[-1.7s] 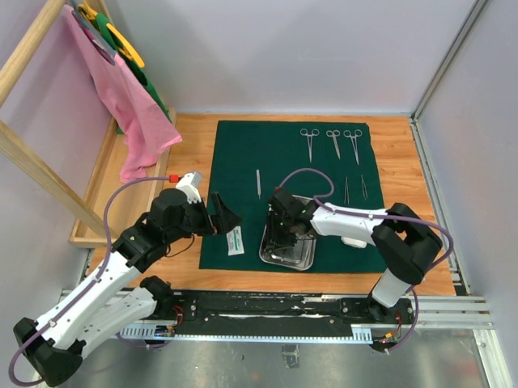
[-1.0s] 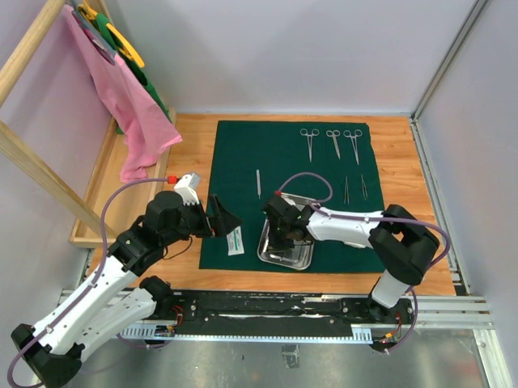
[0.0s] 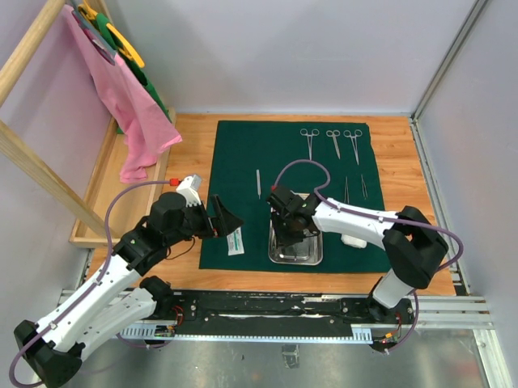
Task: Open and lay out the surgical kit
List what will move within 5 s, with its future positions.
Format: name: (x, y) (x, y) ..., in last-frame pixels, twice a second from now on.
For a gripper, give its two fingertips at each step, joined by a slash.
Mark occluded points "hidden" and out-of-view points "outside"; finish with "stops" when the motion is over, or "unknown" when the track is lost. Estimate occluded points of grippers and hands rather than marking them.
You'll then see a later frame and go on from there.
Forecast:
robot's left gripper: (221, 223)/(242, 220) (221, 224)/(241, 222) (220, 224)/(240, 224) (218, 223)/(239, 223) (211, 221)/(233, 220) (208, 223)/(229, 223) (207, 225)/(228, 224) (207, 225)/(228, 224) (208, 220)/(231, 218) (217, 217)/(240, 214) (218, 216)/(241, 213)
robot's right gripper: (278, 246)/(285, 245) (274, 250)/(282, 249) (279, 247)/(279, 247) (286, 225)/(286, 225) (257, 197)/(257, 197) (246, 204)/(247, 204) (250, 195)/(250, 195) (242, 193)/(252, 194) (240, 178)/(267, 175) (283, 258)/(307, 248) (281, 256)/(297, 250)

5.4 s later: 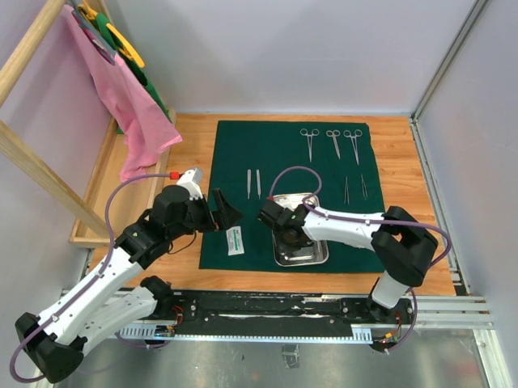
robot's left gripper: (218, 216)/(241, 214) (218, 216)/(241, 214) (217, 216)/(240, 214) (208, 216)/(230, 215) (204, 220)/(226, 219) (203, 221)/(225, 220) (203, 222)/(225, 221) (205, 221)/(227, 219) (212, 218)/(236, 215) (218, 215)/(241, 212) (219, 213)/(243, 210)
robot's right gripper: (287, 251)/(288, 251) (289, 236)/(290, 236) (285, 223)/(286, 223) (244, 195)/(244, 195) (232, 195)/(232, 195) (232, 195)/(232, 195) (235, 192)/(236, 193) (236, 193)/(246, 194) (268, 217)/(279, 215) (284, 260)/(297, 256) (291, 257)/(294, 256)

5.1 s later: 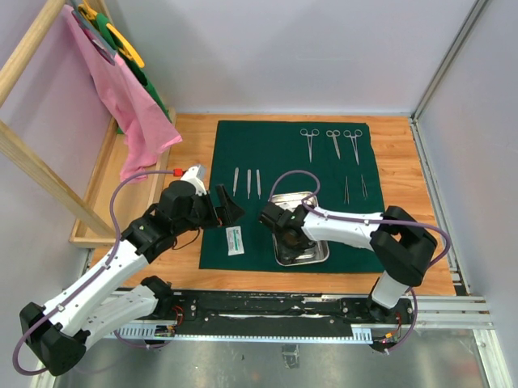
small ring-handled forceps: hidden hidden (294, 234) (294, 234) (296, 233) hidden (294, 150) (288, 147) (287, 144) (287, 141) (285, 139)
robot's right gripper: (292, 257)/(293, 256) (297, 238)/(297, 238) (292, 241)/(304, 237) (289, 243)/(299, 241) (292, 244)/(292, 244) (297, 223)/(297, 223) (304, 176)/(304, 176) (292, 160)/(292, 160) (289, 153)/(289, 153) (289, 152)/(289, 152) (287, 149)/(287, 149)

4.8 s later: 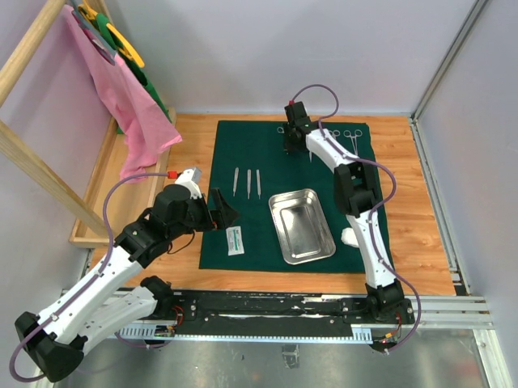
robot's left gripper: (213, 215)/(237, 213) (213, 215)/(237, 213) (203, 197)/(229, 193) (203, 201)/(229, 198) (213, 226)/(236, 222) (214, 231)/(237, 227) (225, 225)/(246, 218) (230, 217)/(251, 210) (242, 213)/(263, 210) stops
robot's right gripper: (288, 150)/(288, 150) (282, 147)/(287, 148) (285, 98)/(308, 99) (314, 168)/(341, 166) (321, 224)/(344, 219) (316, 241)/(337, 236) (310, 244)/(329, 241) (311, 241)/(332, 239) (314, 238)/(325, 237) (305, 252)/(308, 251) (288, 254)/(291, 253)

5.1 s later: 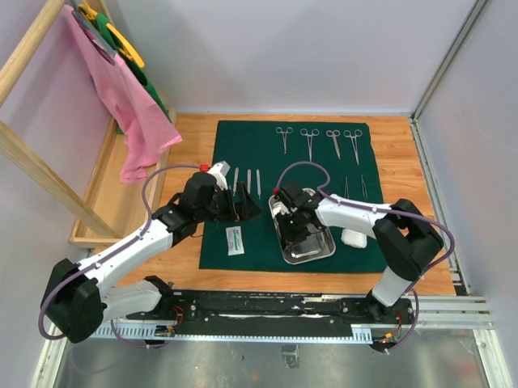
thin steel tweezers: hidden (281, 230) (281, 230) hidden (282, 232) (283, 233) (285, 234) (286, 235) (286, 235) (288, 233) (292, 231)
robot's right gripper: (284, 247)/(287, 246) (289, 227)/(297, 224) (292, 236)/(300, 233) (284, 240)/(292, 236) (284, 237)/(293, 232) (286, 232)/(288, 231) (284, 225)/(284, 225) (277, 231)/(277, 231) (277, 234)/(277, 234) (288, 229)/(288, 229) (291, 224)/(293, 223)

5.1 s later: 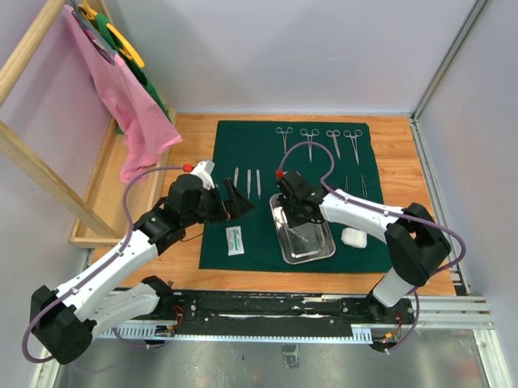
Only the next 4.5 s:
robot's right gripper: (290, 223)/(294, 222) (283, 227)/(298, 220) (285, 230)/(296, 224) (288, 228)/(294, 225) (290, 227)/(293, 226) (291, 226)/(292, 226) (296, 227)/(296, 227) (287, 221)/(308, 212) (296, 217)/(322, 205) (313, 232)/(324, 229)

